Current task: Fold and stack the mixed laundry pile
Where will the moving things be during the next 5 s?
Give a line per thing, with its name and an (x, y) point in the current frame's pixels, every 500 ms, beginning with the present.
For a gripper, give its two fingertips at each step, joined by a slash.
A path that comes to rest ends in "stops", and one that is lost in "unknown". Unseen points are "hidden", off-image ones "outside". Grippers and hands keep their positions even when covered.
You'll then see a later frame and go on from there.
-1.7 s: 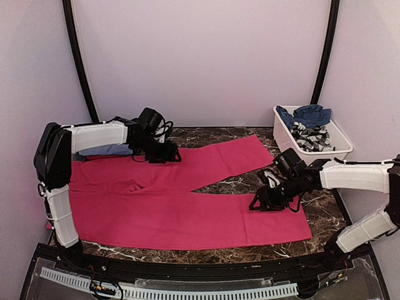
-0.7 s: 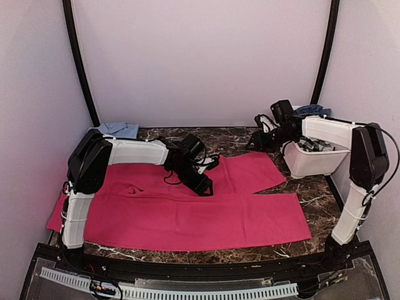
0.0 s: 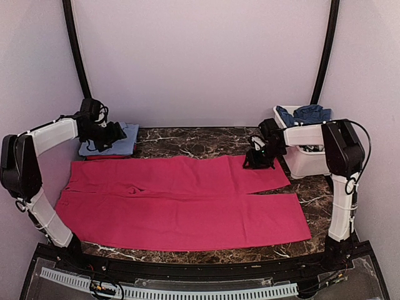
pink trousers: (177, 202) (178, 203) (178, 203) (178, 203) (178, 203) (178, 203) (178, 203) (179, 201) (180, 197) (181, 190) (181, 189)
robot's left gripper: (113, 145)/(127, 136) (83, 160)/(97, 146) (82, 161)/(95, 146) (82, 163)/(95, 149) (80, 167)/(93, 152) (78, 168)/(90, 154) (74, 179)/(85, 159) (84, 219)/(94, 201) (90, 209)/(99, 197) (88, 185)/(98, 169) (79, 202)/(89, 182)
robot's right gripper: (244, 167)/(254, 167) (251, 159)/(262, 159) (242, 155)/(255, 151) (242, 161)/(255, 156) (249, 160)/(250, 159) (251, 159)/(251, 159) (236, 143)/(250, 136) (232, 209)/(244, 200) (230, 198)/(241, 194) (235, 193)/(247, 184) (246, 212)/(262, 209)

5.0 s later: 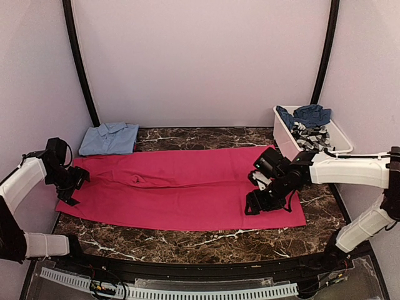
pink trousers: (181, 189) (181, 189) (181, 189) (181, 190) (181, 196) (181, 206) stops
robot's left gripper: (79, 202)/(89, 182) (78, 209)/(86, 188) (84, 184)/(93, 167) (96, 167)/(103, 155) (93, 188)/(101, 176) (81, 158)/(92, 144) (86, 161)/(97, 149) (84, 161)/(96, 149) (96, 158)/(108, 153) (122, 163)/(132, 166) (125, 165)/(130, 168)
robot's right gripper: (245, 213)/(262, 209) (272, 199)/(287, 204) (257, 183)/(272, 186) (241, 160)/(252, 162) (247, 178)/(258, 180) (247, 160)/(261, 161) (245, 159)/(258, 157) (252, 163)/(259, 161) (254, 162)/(254, 162) stops

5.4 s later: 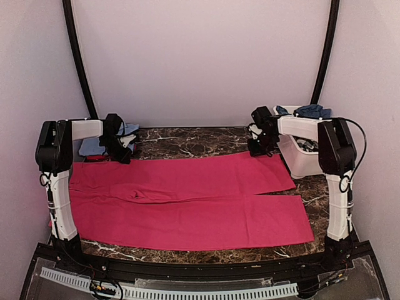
pink trousers: (179, 204) (178, 198) (176, 207) (175, 215) (177, 217) stops
robot's left gripper: (128, 162)/(129, 163) (122, 151)/(122, 151) (112, 162)/(113, 163) (115, 199)/(115, 199) (113, 190)/(120, 204) (160, 170)/(168, 182) (170, 185)/(176, 193) (172, 193)/(172, 194) (176, 231)/(176, 237) (166, 187)/(175, 206) (162, 179)/(174, 200)
robot's right gripper: (253, 155)/(254, 155) (258, 141)/(258, 141) (265, 171)/(265, 171) (273, 196)/(275, 196) (240, 171)/(258, 168) (225, 168)/(240, 164) (228, 188)/(238, 184) (262, 175)/(262, 175) (259, 181)/(270, 180) (216, 180)/(231, 177) (225, 190)/(236, 185)

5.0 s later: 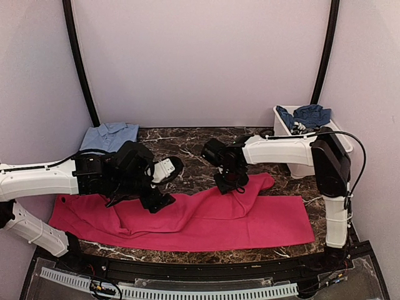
robot's left gripper: (162, 180)/(174, 200) (169, 188)/(178, 206) (178, 217)/(181, 235) (172, 231)/(173, 237) (172, 233)/(172, 233) (171, 251)/(171, 251) (177, 223)/(180, 240) (171, 176)/(185, 199) (179, 180)/(192, 199) (183, 182)/(196, 199) (169, 205)/(181, 210)
robot's right gripper: (224, 190)/(236, 185) (249, 185)/(249, 185) (288, 195)/(289, 195) (299, 199)/(299, 199) (305, 202)/(306, 203) (305, 211)/(305, 211) (295, 189)/(320, 195) (294, 194)/(310, 197) (294, 210)/(304, 213) (294, 209)/(304, 212) (291, 206)/(303, 209)

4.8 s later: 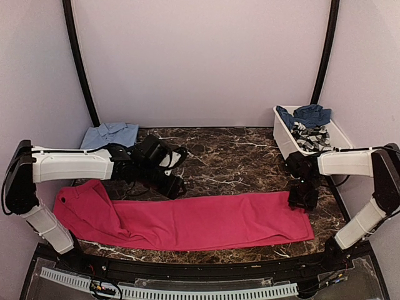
pink trousers: (176, 221) (171, 209) (167, 203) (162, 198) (160, 195) (160, 195) (160, 196) (160, 196) (162, 196) (190, 197) (212, 197)
robot's left gripper: (173, 187)/(186, 193) (162, 198)/(172, 198) (150, 181)/(160, 180) (150, 181)/(160, 180) (150, 181)/(160, 180) (150, 181)/(162, 180) (149, 181)/(163, 180) (146, 181)/(161, 180) (137, 162)/(158, 161) (135, 165)/(157, 164) (133, 165)/(155, 166)
robot's right gripper: (293, 208)/(304, 211) (283, 197)/(293, 198) (268, 185)/(276, 186) (268, 186)/(273, 186) (269, 187)/(269, 187) (277, 183)/(278, 183) (272, 188)/(284, 188) (269, 191)/(279, 192) (272, 190)/(273, 190) (301, 160)/(302, 160) (324, 153)/(325, 153)

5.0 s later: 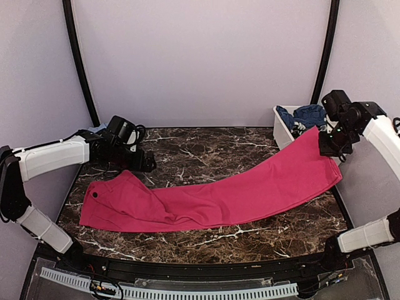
pink trousers: (213, 196) (195, 202) (188, 204) (188, 204) (188, 204) (189, 204) (191, 206) (186, 209) (186, 209) (187, 208) (190, 201)
robot's left gripper: (133, 166)/(155, 166) (129, 170)/(151, 169) (105, 163)/(126, 156) (123, 168)/(142, 163) (138, 171)/(139, 171) (117, 173)/(117, 173) (94, 202)/(97, 199) (69, 189)/(82, 167) (63, 185)/(73, 161) (68, 192)/(78, 168) (78, 190)/(89, 168)
robot's right gripper: (325, 153)/(326, 153) (277, 175)/(279, 174) (232, 160)/(253, 157) (210, 182)/(227, 179) (226, 175)/(243, 175) (189, 159)/(205, 155) (148, 201)/(161, 194) (129, 219)/(140, 204) (117, 250)/(118, 231) (121, 238)/(121, 234) (134, 192)/(134, 191)

